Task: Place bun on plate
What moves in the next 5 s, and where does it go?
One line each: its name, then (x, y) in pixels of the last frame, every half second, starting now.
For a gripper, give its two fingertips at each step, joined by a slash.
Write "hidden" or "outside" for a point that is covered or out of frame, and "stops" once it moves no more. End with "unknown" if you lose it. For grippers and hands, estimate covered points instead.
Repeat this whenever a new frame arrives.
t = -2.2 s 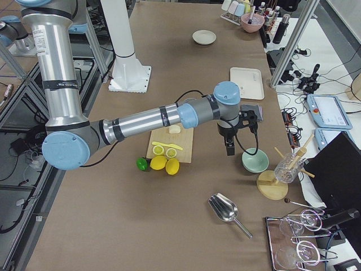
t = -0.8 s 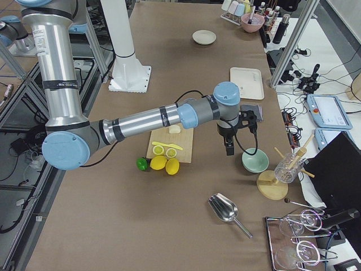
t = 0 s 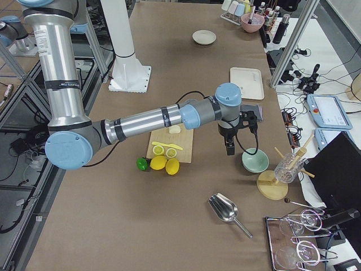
robot's left gripper: outside outside outside/(221, 0) outside outside/(223, 0) outside/(223, 3) (222, 2)/(221, 6) (217, 13)/(215, 17) (213, 25)/(210, 29) (211, 30)/(207, 34) (210, 33)/(208, 34)
robot's right gripper: (227, 136)/(230, 153) (225, 135)/(228, 152) (224, 131)/(228, 148) (224, 131)/(227, 148) (223, 132)/(227, 149) (225, 128)/(229, 145) (227, 119)/(232, 135) (226, 117)/(232, 132) (228, 117)/(234, 131) (229, 120)/(235, 134) (230, 120)/(235, 135)

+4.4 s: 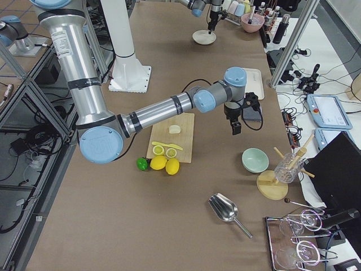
round cream plate: (204, 37) (207, 38) (210, 39) (218, 38) (215, 47) (206, 60) (198, 74) (198, 79) stops
robot's left gripper: (211, 30)/(208, 33) (210, 32)/(207, 35) (211, 32)/(211, 33) (221, 30)/(221, 30) (220, 37)/(220, 37) (211, 56)/(211, 56) (201, 66)/(201, 66) (207, 59)/(203, 61) (220, 38)/(216, 41) (228, 21)/(225, 25) (231, 18)/(227, 22)
robot's right gripper: (229, 119)/(234, 134) (230, 120)/(235, 135) (231, 119)/(236, 133) (232, 117)/(237, 131) (231, 116)/(236, 131) (231, 115)/(236, 130) (229, 114)/(235, 128) (228, 113)/(234, 127) (226, 113)/(231, 127) (218, 112)/(223, 126) (207, 113)/(210, 126)

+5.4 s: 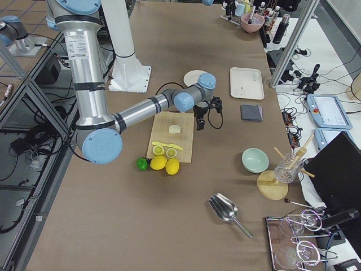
small pale bun: (175, 129) (175, 129) (175, 129) (175, 129) (180, 126) (185, 123) (191, 117) (205, 102) (210, 90) (208, 81) (206, 72)
robot's left gripper: (232, 17)/(228, 20) (235, 15)/(231, 20) (235, 15)/(232, 19) (236, 15)/(232, 20) (236, 15)/(233, 20) stops
robot's right gripper: (196, 116)/(199, 129) (185, 119)/(188, 131) (179, 121)/(181, 133) (176, 123)/(178, 134) (175, 128)/(177, 133) (179, 126)/(180, 128) (192, 117)/(192, 118) (208, 102)/(208, 103) (216, 86)/(216, 87) (218, 78)/(219, 79) (207, 72)/(208, 73)

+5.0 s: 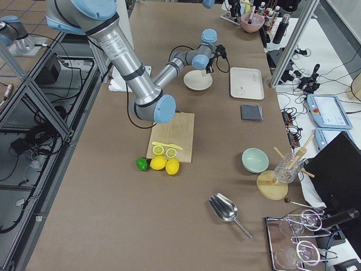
small pale bun: (206, 72) (201, 73) (198, 74) (200, 78) (201, 81) (201, 82) (201, 82) hidden hidden hidden (201, 82)
robot's left gripper: (238, 17)/(235, 22) (237, 17)/(234, 22) (237, 17)/(234, 22) (237, 18)/(234, 23) (236, 17)/(233, 22) (236, 16)/(233, 21) (236, 9)/(235, 14) (236, 0)/(237, 4) outside outside outside
robot's right gripper: (207, 72)/(208, 73) (199, 72)/(200, 73) (198, 72)/(199, 74) (196, 67)/(201, 75) (196, 65)/(202, 75) (203, 61)/(208, 72) (213, 68)/(219, 79) (226, 75)/(233, 86) (232, 91)/(241, 102) (233, 113)/(244, 125) (232, 126)/(244, 138)

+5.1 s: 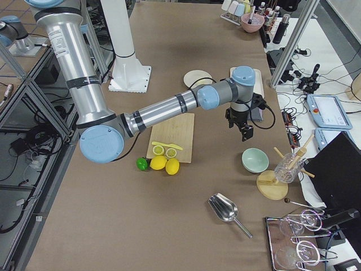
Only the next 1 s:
robot's right gripper: (232, 128)/(244, 140) (232, 132)/(244, 145) (232, 136)/(245, 149)

